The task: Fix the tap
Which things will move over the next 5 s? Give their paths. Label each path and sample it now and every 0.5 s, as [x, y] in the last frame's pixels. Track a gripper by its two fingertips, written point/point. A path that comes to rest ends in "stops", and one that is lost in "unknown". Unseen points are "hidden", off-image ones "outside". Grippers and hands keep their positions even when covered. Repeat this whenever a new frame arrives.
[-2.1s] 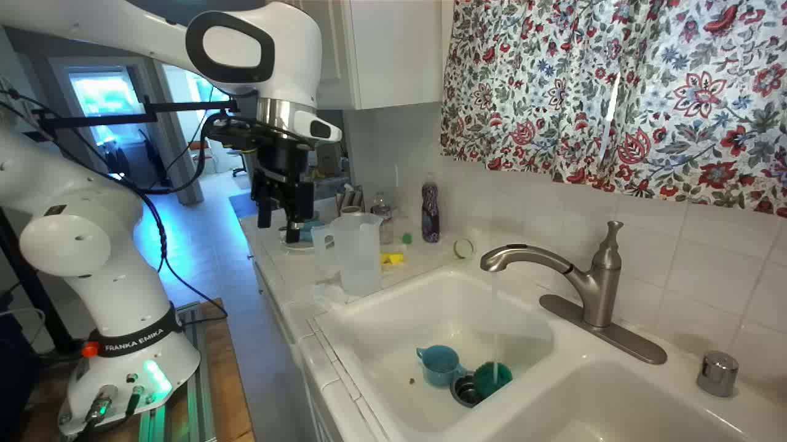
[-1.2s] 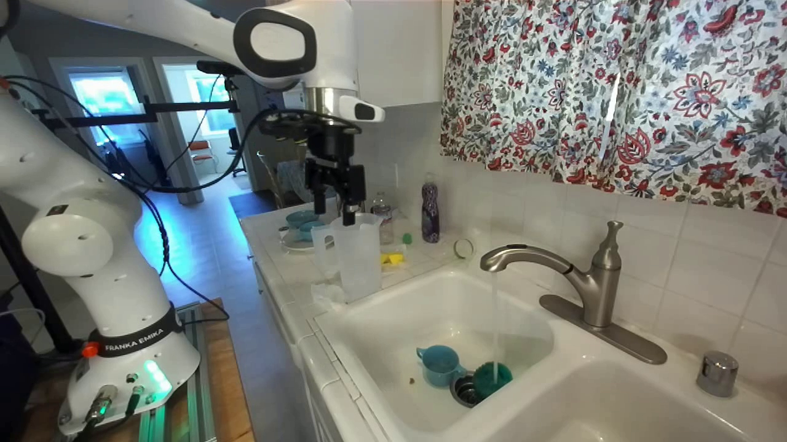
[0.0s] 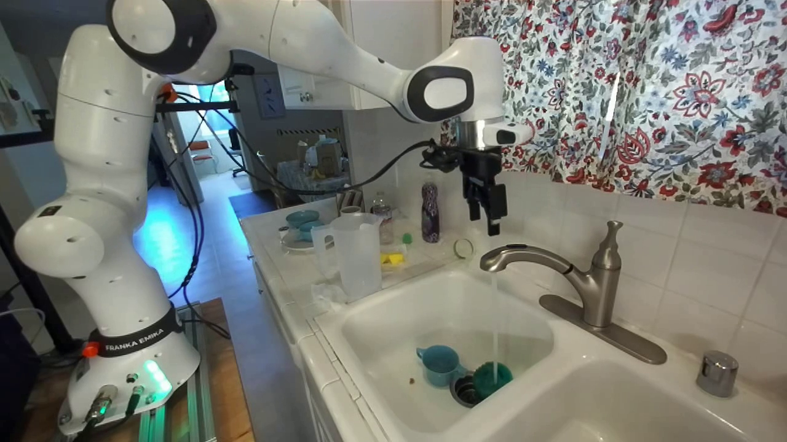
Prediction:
metal faucet spout: [535, 260] [535, 260] [536, 261] [537, 262] [538, 264] [546, 279] [561, 297] [551, 288] [541, 280] [535, 274] [535, 274]
gripper: [494, 234]/[476, 220] [498, 240]/[481, 226] [506, 256]/[489, 241] [507, 261]/[498, 252] [514, 264]/[504, 256] [527, 288]/[512, 277] [554, 312]/[538, 298] [587, 314]/[568, 299] [582, 311]/[559, 289] [558, 259]/[534, 238] [542, 263]/[522, 243]

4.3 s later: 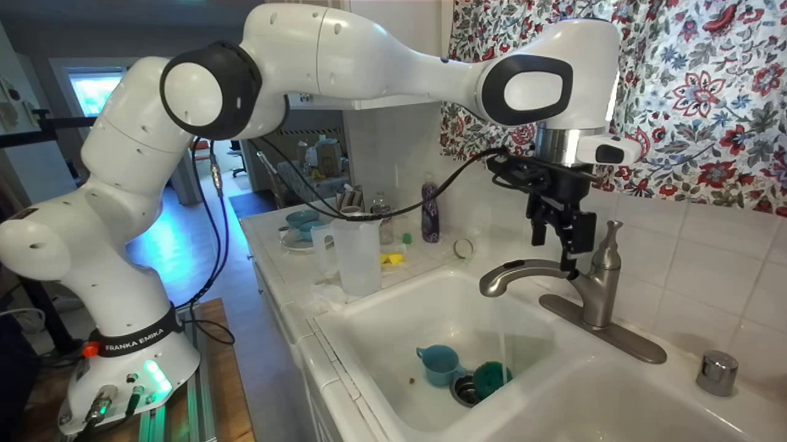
gripper: [568, 273]/[541, 250] [546, 258]/[526, 239] [526, 267]/[509, 247] [504, 272]/[489, 251] [508, 275]/[492, 254] [519, 282]/[500, 262] [522, 285]/[510, 274] [520, 282]/[511, 274] [513, 271]/[505, 262] [519, 273]/[511, 264] [526, 278]/[518, 269]

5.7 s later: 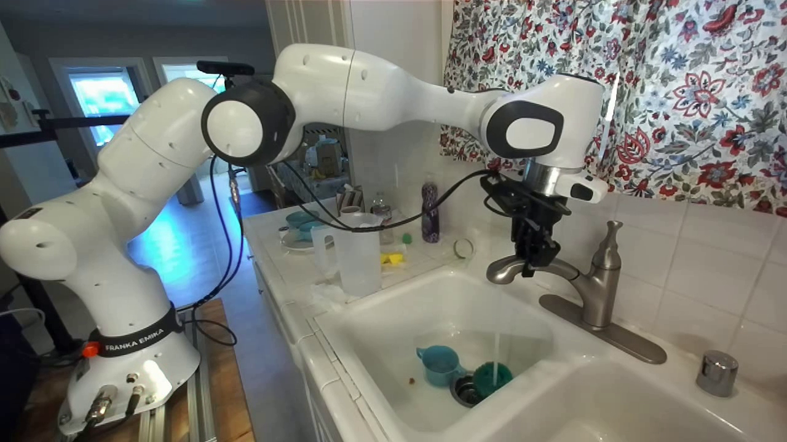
gripper: [526, 277]/[519, 268] [529, 279]/[520, 270] [531, 282]/[520, 274] [530, 282]/[520, 273] [528, 281]/[520, 273] [529, 281]/[520, 273] [539, 285]/[523, 267] [540, 267]/[520, 248] [530, 260]/[511, 241] [510, 265]/[495, 245] [507, 264]/[492, 244]

